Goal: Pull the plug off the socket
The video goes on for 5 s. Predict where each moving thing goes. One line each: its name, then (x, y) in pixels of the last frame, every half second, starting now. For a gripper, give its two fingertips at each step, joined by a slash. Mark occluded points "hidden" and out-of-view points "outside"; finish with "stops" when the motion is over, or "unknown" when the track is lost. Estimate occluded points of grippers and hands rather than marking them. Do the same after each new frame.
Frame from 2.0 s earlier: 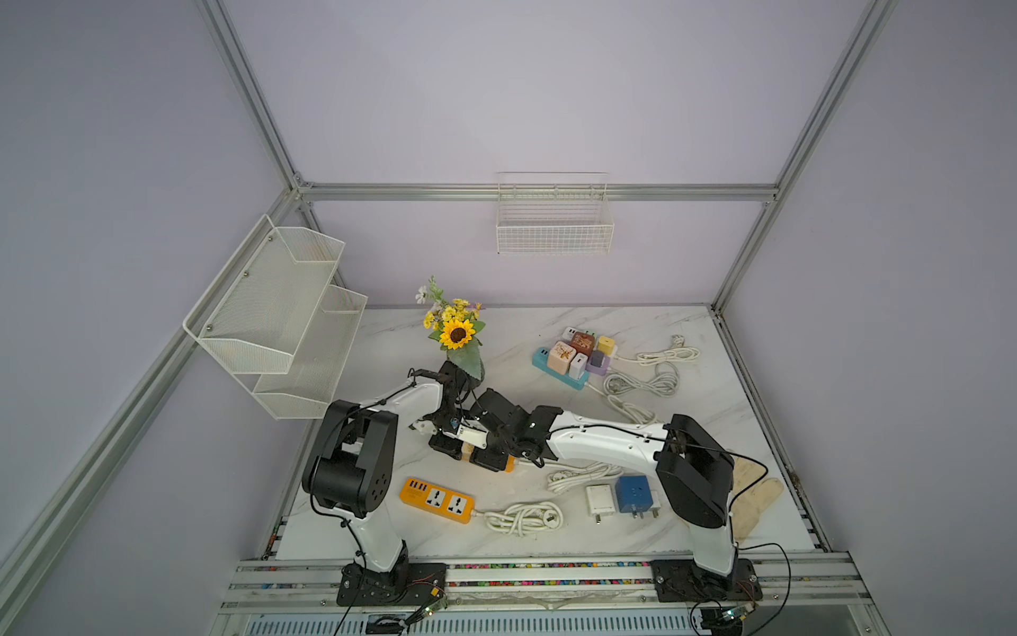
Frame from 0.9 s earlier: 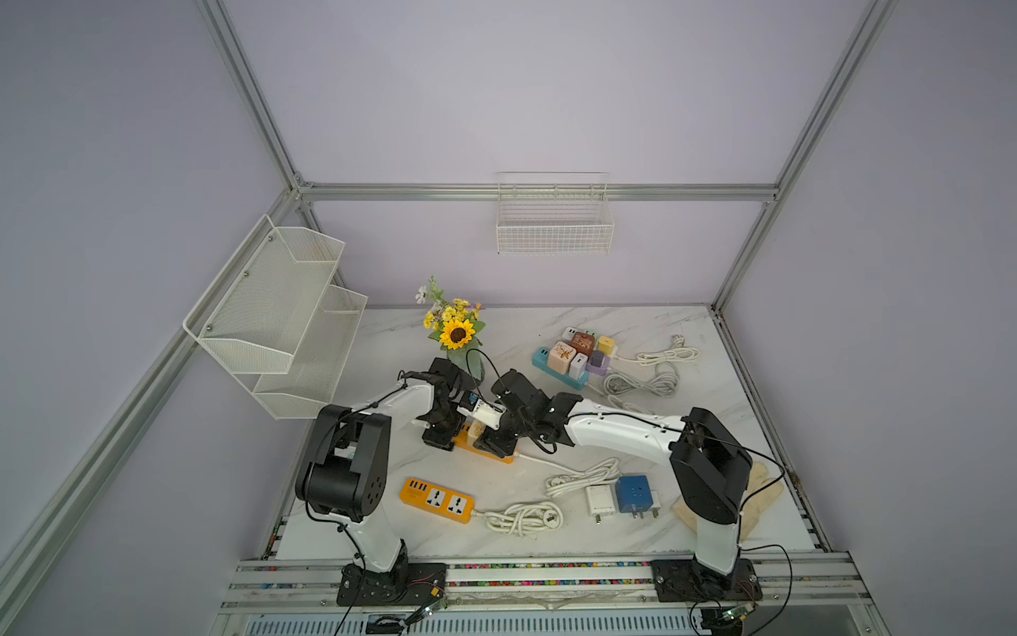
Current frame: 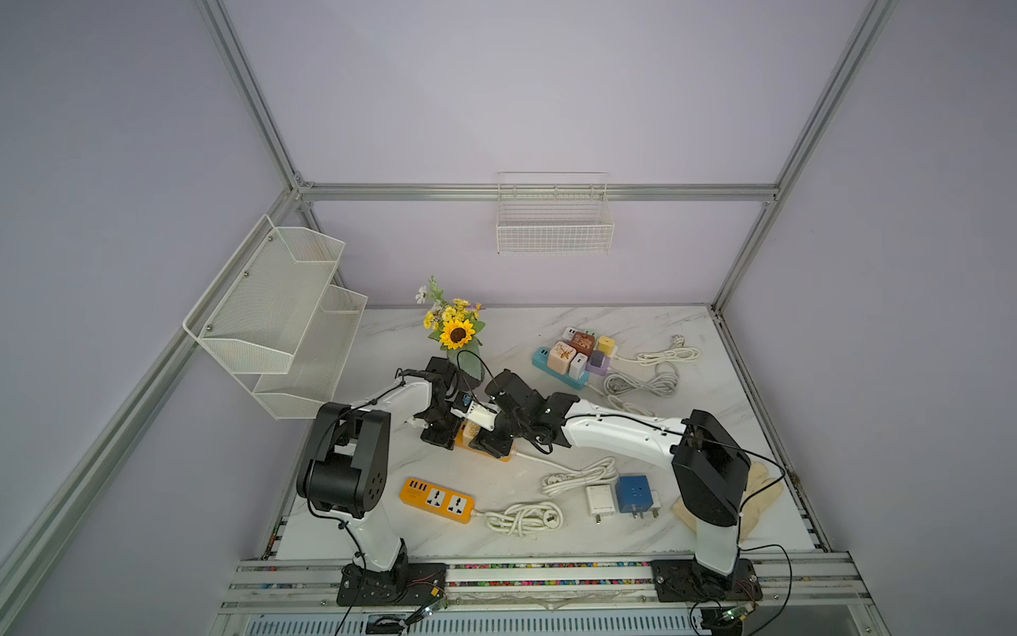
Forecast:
orange power strip: (478, 442) (476, 448) (466, 448) (446, 450) (435, 452) stops
beige cube plug: (477, 431) (477, 425) (500, 426) (528, 436) (556, 465) (580, 495) (584, 511) (585, 507) (580, 494) stops
robot's left gripper: (452, 448)/(459, 431) (445, 451)/(453, 434) (436, 453)/(444, 436) (409, 457)/(417, 440) (396, 456)/(404, 439) (391, 462)/(406, 435) (393, 453)/(408, 425) (428, 443)/(454, 422) (440, 437)/(466, 418) (451, 429)/(477, 413) (470, 429)/(495, 412)
robot's right gripper: (469, 446)/(478, 422) (458, 432)/(468, 412) (495, 441)/(507, 418) (517, 449)/(530, 427) (549, 466)/(567, 450) (568, 504)/(591, 493) (567, 511)/(592, 503) (571, 508)/(596, 501) (567, 503)/(599, 494) (561, 445)/(594, 437) (573, 383)/(598, 369)

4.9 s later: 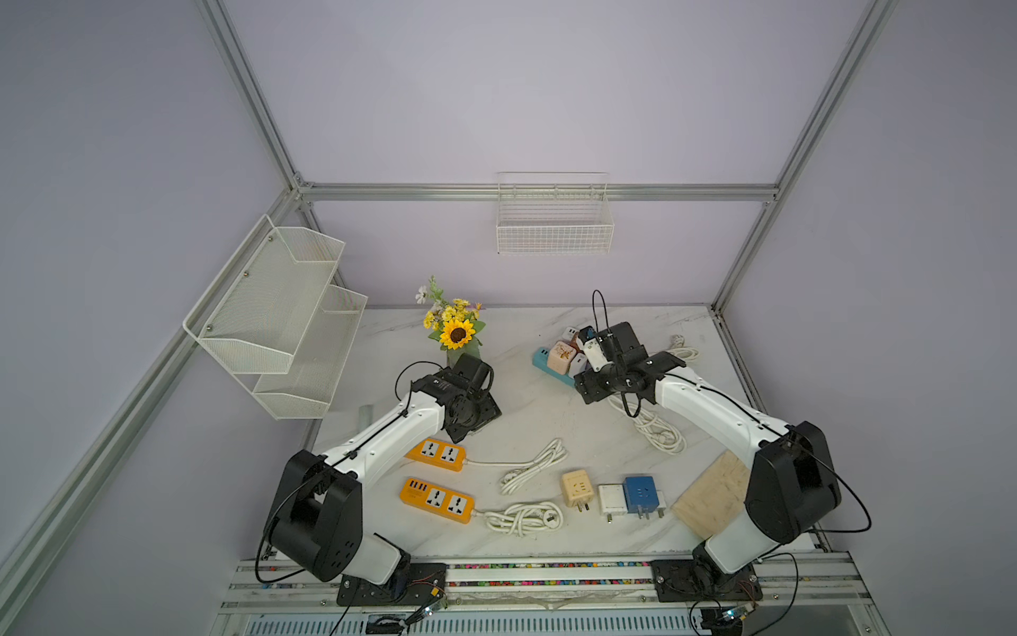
blue power strip: (559, 369) (559, 369) (559, 369) (559, 369) (546, 385) (516, 426) (505, 439) stops
small white plug: (577, 366) hidden hidden hidden hidden (534, 422) (523, 432) (521, 432) (522, 432) (524, 428) (529, 420)
pink cube plug: (561, 356) (561, 356) (561, 356) (561, 356) (547, 374) (515, 415) (502, 428) stops
robot's left gripper: (468, 429)/(493, 413) (474, 427)/(498, 409) (475, 424)/(500, 407) (482, 423)/(507, 406) (480, 422)/(502, 400) (465, 446)/(481, 415) (476, 451)/(484, 422) (485, 445)/(489, 428) stops
robot's right gripper: (575, 387)/(601, 373) (566, 374)/(587, 359) (569, 373)/(588, 359) (568, 371)/(581, 360) (556, 388)/(567, 374) (525, 431)/(533, 412) (515, 441)/(524, 421) (514, 442)/(522, 422) (514, 443)/(521, 422) (517, 441)/(524, 421) (527, 416)/(539, 399)

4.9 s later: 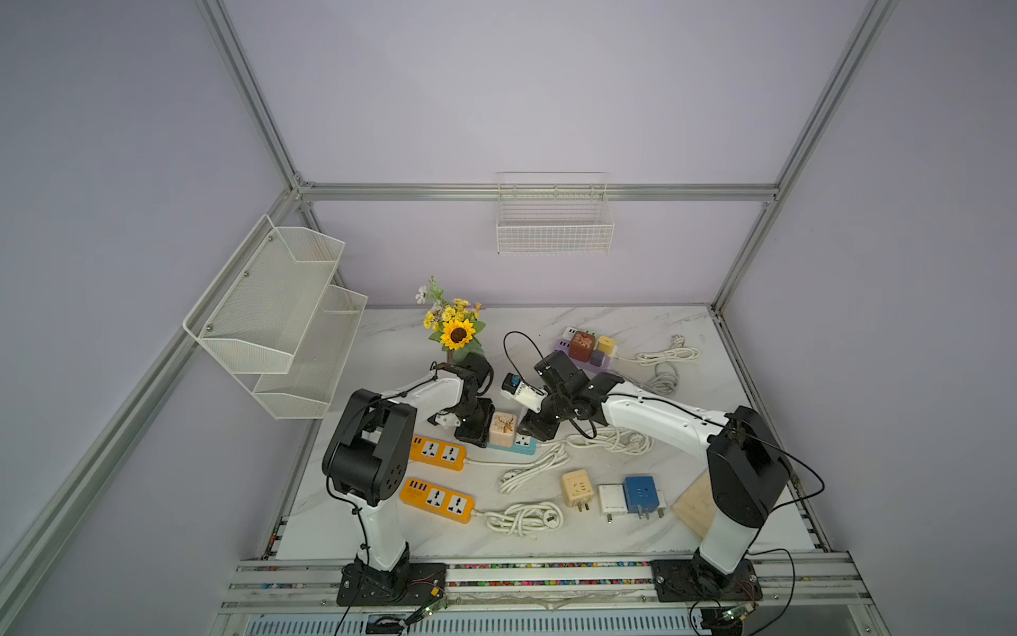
small white plug: (529, 420) hidden (674, 439) (674, 455) (672, 463) (672, 462) hidden (672, 461) stops
robot's right gripper: (519, 430)/(527, 411) (583, 397)/(603, 390) (662, 437)/(687, 443) (664, 453)/(688, 461) (662, 460)/(684, 470) (658, 453)/(689, 466) (596, 392)/(625, 389) (527, 442)/(541, 410) (502, 444)/(514, 411) (494, 439)/(504, 412) (493, 437)/(501, 416)

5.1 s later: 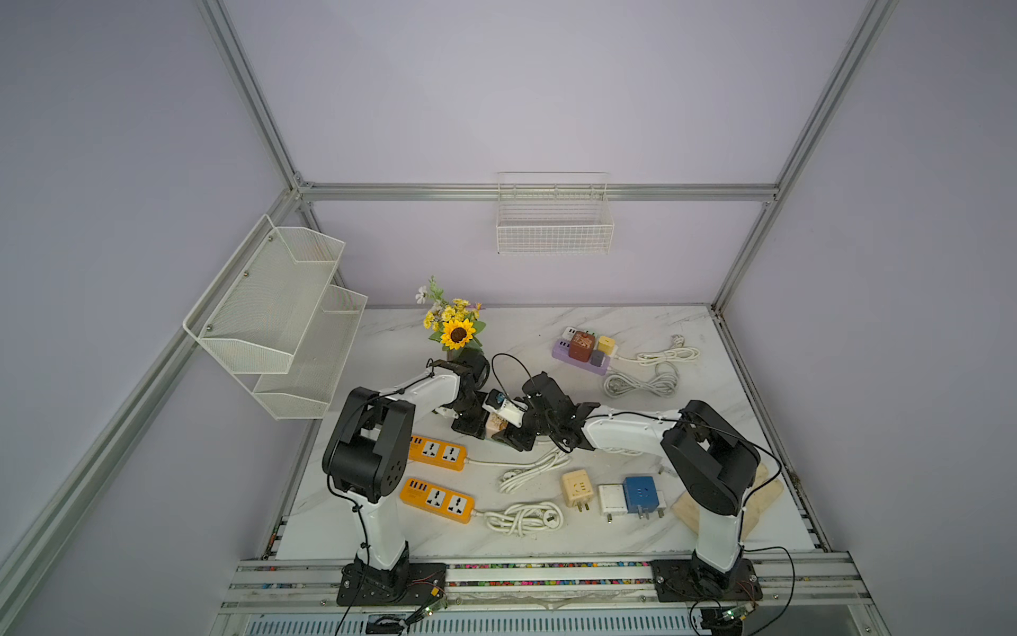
blue power strip: (504, 432) (504, 432) (502, 434) (494, 426) (472, 420) (450, 420) (443, 416) stops
pink cube plug: (497, 423) (497, 421) (496, 412) (531, 390) (577, 393) hidden (629, 438) (642, 449) (647, 457) stops
robot's left gripper: (482, 437)/(489, 420) (482, 437)/(489, 421) (481, 436)/(488, 420) (474, 431)/(480, 414) (451, 427)/(457, 410) (427, 428)/(433, 411) (422, 422)/(427, 404) (418, 419)/(423, 402) (416, 420)/(423, 402) (412, 425)/(424, 395) (417, 413)/(437, 383)
robot's right gripper: (493, 437)/(501, 416) (493, 438)/(501, 416) (490, 424)/(500, 403) (521, 400)/(537, 383) (567, 401)/(587, 393) (602, 419)/(627, 418) (616, 432)/(641, 434) (629, 443)/(654, 448) (636, 453)/(661, 462) stops

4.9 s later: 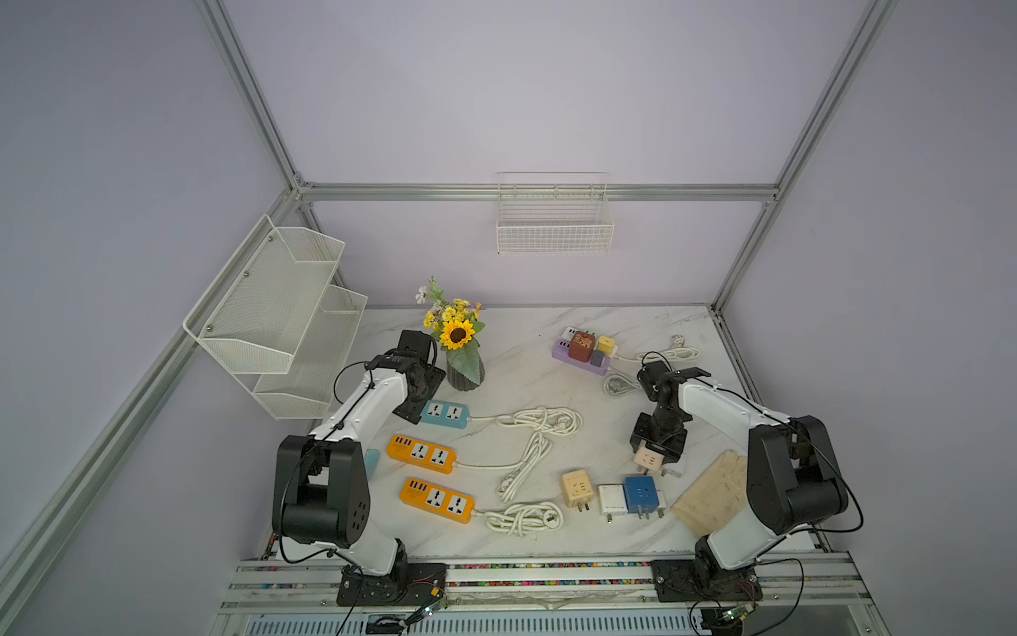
purple power strip: (582, 356) (582, 356) (582, 356) (582, 356) (582, 356) (582, 356) (581, 356) (580, 357) (577, 365) (561, 395) (558, 403)
red-brown cube plug: (582, 345) (582, 345) (582, 345) (582, 345) (582, 345) (582, 345) (581, 345) (580, 346) (576, 355) (561, 384) (558, 395)
robot's left gripper: (416, 413)/(434, 383) (439, 394)/(469, 376) (492, 393)/(523, 389) (522, 380)/(554, 379) (546, 363)/(577, 355) (547, 368)/(571, 351) (547, 373)/(569, 356) (541, 370)/(563, 353) (536, 371)/(559, 354) (527, 374)/(549, 354) (523, 394)/(540, 374)
robot's right gripper: (637, 451)/(662, 462) (636, 450)/(660, 461) (636, 447)/(662, 461) (640, 429)/(673, 447) (624, 348)/(646, 349) (602, 360)/(621, 352) (594, 367)/(611, 356) (586, 365)/(598, 355) (583, 370)/(590, 362) (572, 404)/(577, 394) (571, 415)/(576, 405)

